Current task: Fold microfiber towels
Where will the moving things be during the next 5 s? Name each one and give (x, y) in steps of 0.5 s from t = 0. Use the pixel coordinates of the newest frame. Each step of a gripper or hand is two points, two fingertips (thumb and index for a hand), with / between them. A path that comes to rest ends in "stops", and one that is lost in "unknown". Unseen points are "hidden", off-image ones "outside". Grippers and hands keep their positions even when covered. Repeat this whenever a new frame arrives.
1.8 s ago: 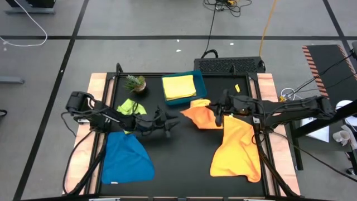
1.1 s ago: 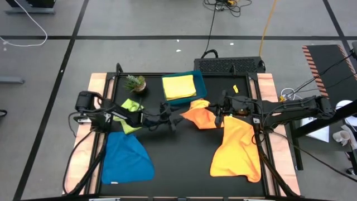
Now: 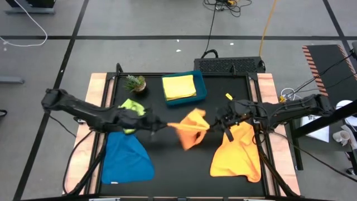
orange microfiber towel: (191, 129) (196, 142) (198, 143) (199, 138) (199, 136) (199, 135) (199, 136) (196, 135) (195, 134) (195, 134) (191, 135)
left gripper: (168, 125)/(168, 123) (171, 131)/(171, 129) (189, 145)/(188, 136) (197, 145)/(197, 134) (199, 142)/(199, 132) (199, 137)/(199, 133) (193, 136)/(193, 133) (187, 126)/(187, 123) (186, 124)/(186, 121) (186, 123)/(186, 121) (181, 123)/(181, 121)
right gripper: (209, 129)/(210, 127) (207, 132)/(208, 130) (204, 127)/(205, 125) (202, 120)/(203, 118) (201, 118)/(202, 116) (201, 117)/(202, 116) (202, 124)/(203, 122) (210, 126)/(210, 120) (209, 137)/(210, 129) (207, 145)/(209, 135) (208, 141)/(209, 138)

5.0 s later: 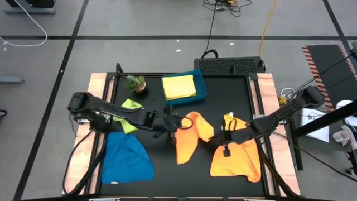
orange microfiber towel: (191, 135) (193, 148) (191, 143) (188, 134) (186, 129) (185, 125) (185, 122) stops
left gripper: (181, 123)/(181, 121) (164, 132)/(164, 130) (162, 126)/(161, 125) (163, 117)/(162, 115) (162, 112)/(162, 111) (161, 111)/(160, 110) (160, 111)/(159, 109) (157, 111)/(156, 107) (155, 112)/(153, 106) (152, 113)/(150, 104) (154, 128)/(153, 120)
right gripper: (208, 141)/(209, 138) (222, 142)/(222, 139) (221, 131)/(221, 129) (216, 117)/(216, 115) (214, 110)/(215, 108) (214, 107)/(214, 106) (213, 104)/(214, 103) (213, 110)/(214, 106) (213, 115)/(213, 110) (213, 120)/(213, 114) (214, 130)/(214, 125)

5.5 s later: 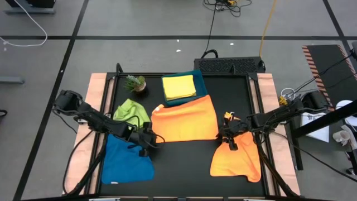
orange microfiber towel: (186, 121) (186, 121) (186, 121) (185, 122) (187, 133) (187, 142) (185, 137) (186, 134) stops
left gripper: (156, 143)/(156, 135) (155, 141)/(155, 137) (155, 141)/(155, 139) (155, 142)/(155, 140) (156, 156)/(156, 154) (156, 162)/(156, 160) (154, 143)/(154, 141) (156, 129)/(156, 127) (158, 123)/(158, 120) (160, 122)/(159, 118) (161, 121)/(160, 114)
right gripper: (215, 141)/(216, 135) (216, 138)/(217, 135) (216, 137)/(217, 135) (215, 138)/(216, 136) (220, 151)/(221, 149) (223, 156)/(223, 154) (215, 141)/(216, 139) (215, 129)/(216, 127) (216, 123)/(216, 122) (216, 123)/(216, 120) (215, 123)/(215, 117)

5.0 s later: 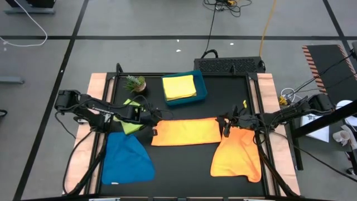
left gripper: (161, 121)/(160, 114) (160, 118)/(159, 111) (173, 127)/(172, 122) (167, 131)/(167, 127) (170, 126)/(168, 120) (174, 117)/(172, 110) (178, 109)/(175, 101) (171, 102)/(170, 96) (177, 111)/(175, 105) (174, 128)/(174, 123) (166, 128)/(166, 122)
right gripper: (215, 123)/(215, 117) (212, 124)/(213, 118) (211, 127)/(211, 122) (210, 127)/(209, 121) (209, 125)/(209, 119) (209, 123)/(209, 117) (208, 120)/(210, 115) (208, 120)/(210, 115) (207, 120)/(210, 115) (207, 122)/(210, 116) (209, 124)/(210, 117)

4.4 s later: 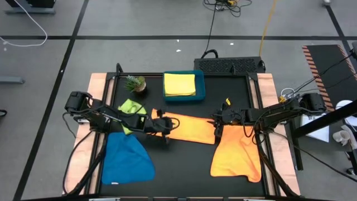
left gripper: (176, 128)/(175, 123) (168, 128)/(168, 122) (168, 128)/(168, 123) (167, 131)/(167, 126) (162, 137)/(162, 133) (160, 129)/(160, 125) (160, 137)/(161, 132) (178, 153)/(181, 146) (189, 164)/(192, 154) (189, 165)/(192, 154) (186, 168)/(192, 157)
right gripper: (207, 122)/(210, 116) (208, 124)/(210, 117) (209, 124)/(210, 118) (209, 122)/(210, 116) (211, 117)/(211, 111) (210, 129)/(210, 123) (209, 145)/(209, 140) (208, 142)/(208, 137) stops
hand on the left: outside outside outside outside outside (171, 17)/(175, 20) (18, 44)/(20, 50) outside outside outside outside

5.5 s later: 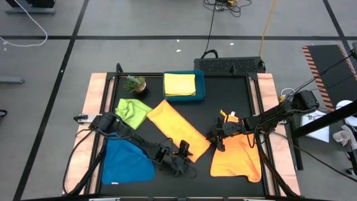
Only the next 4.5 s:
right gripper: (206, 140)/(208, 135) (206, 144)/(206, 137) (205, 147)/(204, 140) (204, 149)/(202, 140) (203, 143)/(202, 135) (202, 140)/(202, 132) stops

